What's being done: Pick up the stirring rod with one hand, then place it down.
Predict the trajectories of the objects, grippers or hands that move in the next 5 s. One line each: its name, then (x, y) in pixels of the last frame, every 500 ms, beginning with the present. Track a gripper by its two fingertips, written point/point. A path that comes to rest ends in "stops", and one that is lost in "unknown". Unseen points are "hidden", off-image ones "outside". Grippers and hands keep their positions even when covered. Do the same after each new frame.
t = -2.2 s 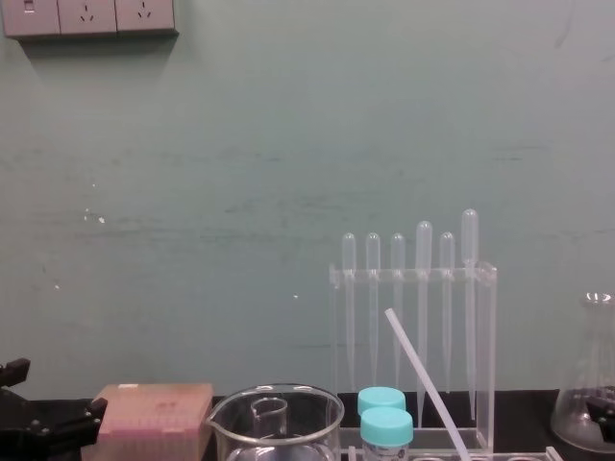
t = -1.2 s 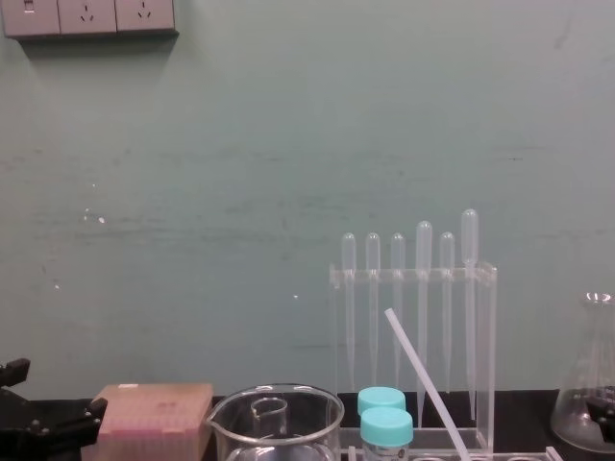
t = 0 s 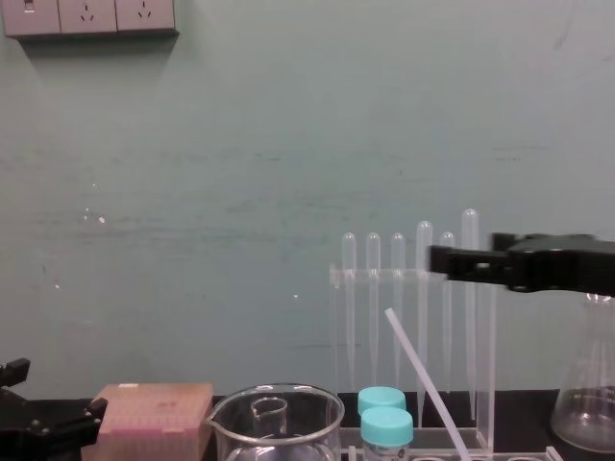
white plastic stirring rod: (451, 425) (451, 425) (451, 425) (451, 425) (451, 425) (450, 412) (460, 356) (488, 240) (514, 85) (524, 70) (522, 75)
right black gripper: (433, 258)/(496, 244) (376, 320)/(435, 297) (364, 357)/(423, 332) (363, 360)/(419, 336) (376, 354)/(406, 339) (388, 333)/(399, 328) (412, 269)/(423, 265) (462, 150)/(475, 147) (510, 0)/(523, 0) (523, 0)/(536, 0) (520, 0)/(533, 0)

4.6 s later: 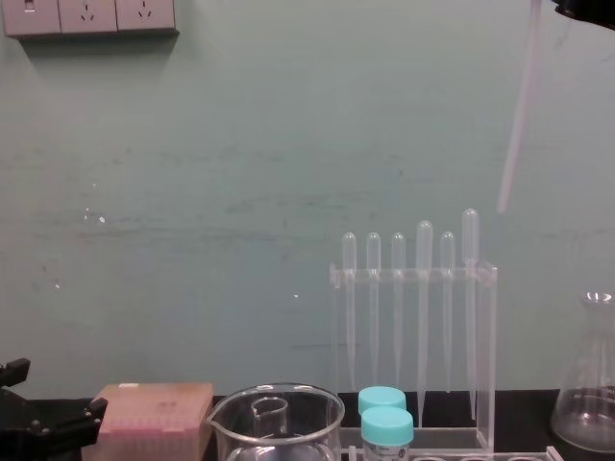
white plastic stirring rod: (526, 69) (521, 76) (519, 83) (517, 86) (518, 85) (515, 95) (498, 195) (483, 282) (479, 321) (480, 360) (480, 382)
right black gripper: (525, 0)/(537, 0) (519, 0)/(531, 0) (516, 0)/(529, 0) (513, 0)/(526, 0) (514, 0)/(527, 0) (504, 0)/(517, 0) (481, 100)/(495, 99) (461, 188)/(474, 185) (451, 227)/(464, 222) (448, 267)/(460, 263) (448, 288)/(460, 283)

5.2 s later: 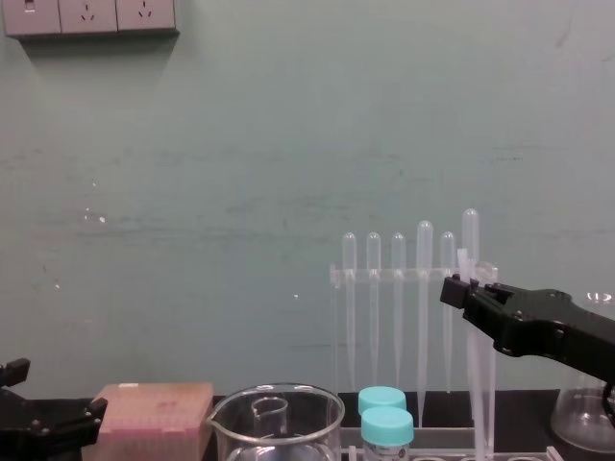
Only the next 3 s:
white plastic stirring rod: (478, 386) (473, 394) (464, 405) (456, 417) (451, 424) stops
right black gripper: (447, 291)/(459, 286) (443, 299)/(455, 295) (436, 308)/(455, 300) (428, 318)/(455, 306) (419, 325)/(458, 308) (558, 346)/(613, 329) (593, 448)/(613, 424)

